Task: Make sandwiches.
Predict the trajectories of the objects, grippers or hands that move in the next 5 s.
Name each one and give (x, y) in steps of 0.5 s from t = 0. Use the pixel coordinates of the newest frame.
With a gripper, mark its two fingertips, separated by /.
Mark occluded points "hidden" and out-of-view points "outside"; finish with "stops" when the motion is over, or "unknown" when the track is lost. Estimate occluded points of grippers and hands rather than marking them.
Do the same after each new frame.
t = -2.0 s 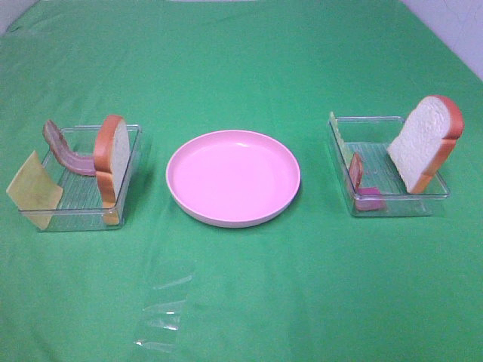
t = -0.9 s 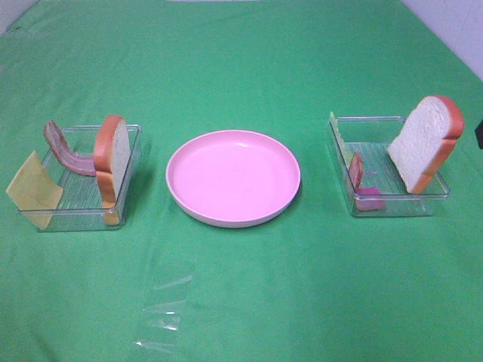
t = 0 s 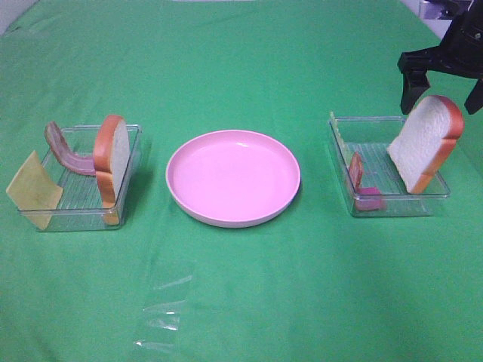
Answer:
white bread slice: (425, 143) (425, 143) (423, 143) (416, 140) (433, 70) (372, 55) (233, 88) (216, 126) (217, 151) (228, 153) (238, 170)
right gripper: (405, 114)/(470, 114) (404, 117)/(463, 117) (409, 129)/(452, 123) (412, 125)/(441, 118) (432, 53)/(456, 42) (371, 36)/(394, 24) (232, 77)/(254, 65) (215, 116)/(236, 107) (215, 140)/(235, 130) (208, 142)/(255, 134) (229, 110)/(284, 93)

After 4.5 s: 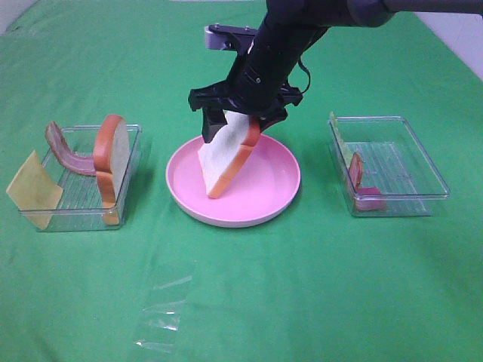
white bread slice: (229, 153) (239, 171) stops
pale green lettuce leaf: (340, 143) (340, 143) (340, 143) (340, 143) (340, 143) (340, 143) (341, 143) (342, 143) (342, 140) (342, 122) (339, 60)
right gripper: (208, 143)/(256, 134) (231, 107)/(286, 90) (246, 92)/(303, 73) (306, 86)/(363, 73) (313, 107)/(370, 100) (313, 127)/(368, 124) (312, 142)/(356, 139) (328, 141)/(345, 139) (336, 135)/(340, 133) (336, 111)/(340, 109) (342, 53)/(347, 51)

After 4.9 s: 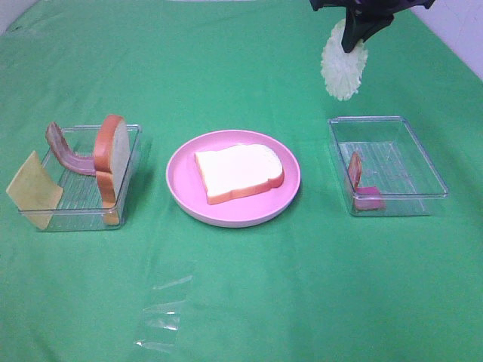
pale green lettuce leaf: (343, 60) (309, 63) (222, 109) (194, 144) (215, 159) (236, 165) (238, 170) stops
right gripper: (347, 53)/(352, 51) (308, 56)/(313, 53) (223, 101)/(227, 98) (195, 136)/(200, 133) (218, 150)/(223, 149) (240, 153)/(251, 149) (222, 152)/(271, 133) (250, 120)/(308, 97) (312, 105)/(377, 86) (362, 128)/(433, 117) (357, 126)/(429, 120)

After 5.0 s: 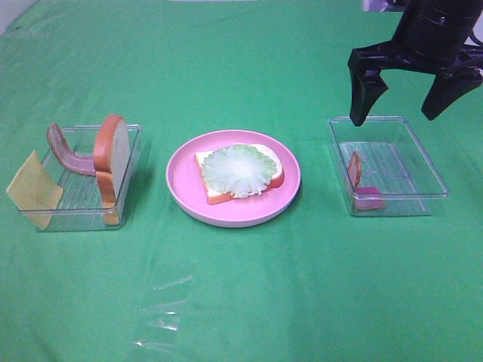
reddish bacon strip: (362, 185) (362, 185) (362, 185) (362, 185) (363, 185) (365, 185) (367, 186) (362, 162) (354, 122) (346, 106) (282, 94)
right gripper: (357, 126)/(429, 120) (342, 128)/(411, 125) (331, 167)/(397, 164) (334, 175)/(388, 173) (339, 180)/(379, 178) (346, 180)/(370, 177) (354, 179)/(360, 176) (355, 153)/(361, 150) (355, 110)/(361, 107) (345, 95)/(351, 92) (281, 84)/(287, 81)

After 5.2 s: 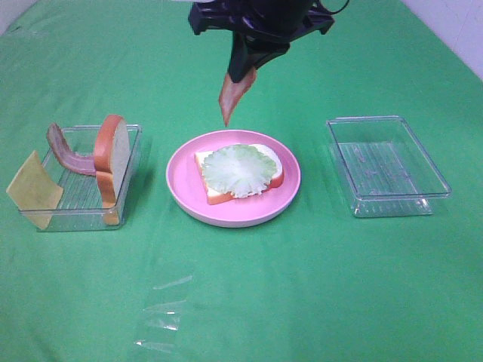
reddish bacon strip: (236, 90) (197, 115) (220, 156) (225, 162) (231, 164) (235, 168) stops
right gripper: (235, 82)/(241, 79) (192, 108)/(198, 105) (234, 148)/(238, 146) (239, 156)/(249, 152) (238, 160)/(273, 144) (257, 151)/(319, 121) (302, 115)/(375, 77) outside outside outside outside

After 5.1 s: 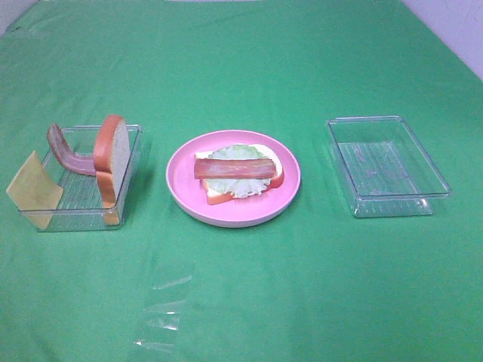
left gripper: outside outside outside outside outside outside (0, 90)/(29, 76) (4, 113)/(50, 99) (8, 136)/(71, 123) (13, 144)/(80, 132) (17, 144)/(84, 135)

